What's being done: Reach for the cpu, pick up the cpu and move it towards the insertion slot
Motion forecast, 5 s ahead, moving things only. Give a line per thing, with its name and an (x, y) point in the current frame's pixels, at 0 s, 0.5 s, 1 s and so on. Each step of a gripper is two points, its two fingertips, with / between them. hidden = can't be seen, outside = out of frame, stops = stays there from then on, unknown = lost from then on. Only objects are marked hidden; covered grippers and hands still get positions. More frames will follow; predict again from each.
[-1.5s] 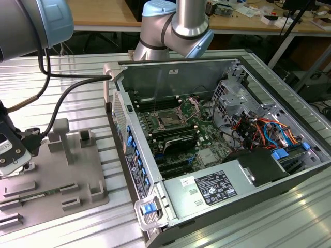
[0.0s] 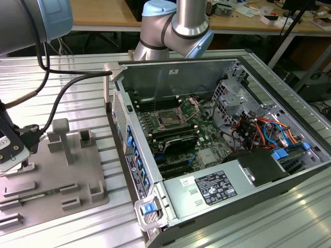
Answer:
silver square CPU: (12, 166) (12, 165) (11, 165) (11, 164) (10, 163) (10, 163) (10, 162) (9, 161) stops
gripper: (25, 164)/outside (25, 163)/outside (24, 163)/outside (24, 162)/outside (24, 162)/outside (23, 161)/outside (23, 160)/outside (22, 160)/outside stops

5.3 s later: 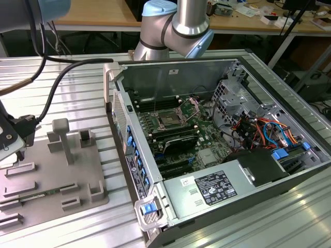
silver square CPU: (7, 159) (7, 158) (7, 157) (6, 157) (6, 156) (5, 155) (5, 155) (4, 153) stops

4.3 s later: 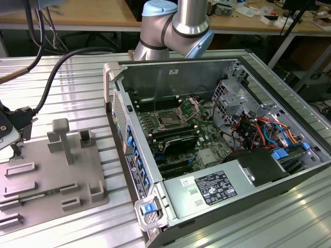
silver square CPU: (4, 152) (3, 151) (3, 151) (2, 150) (2, 149) (1, 146) (0, 143) (0, 142) (0, 141) stops
gripper: (18, 153)/outside (18, 153)/outside (18, 153)/outside (17, 151)/outside (16, 150)/outside (15, 147)/outside (14, 145)/outside (14, 145)/outside (13, 144)/outside (12, 143)/outside (11, 142)/outside

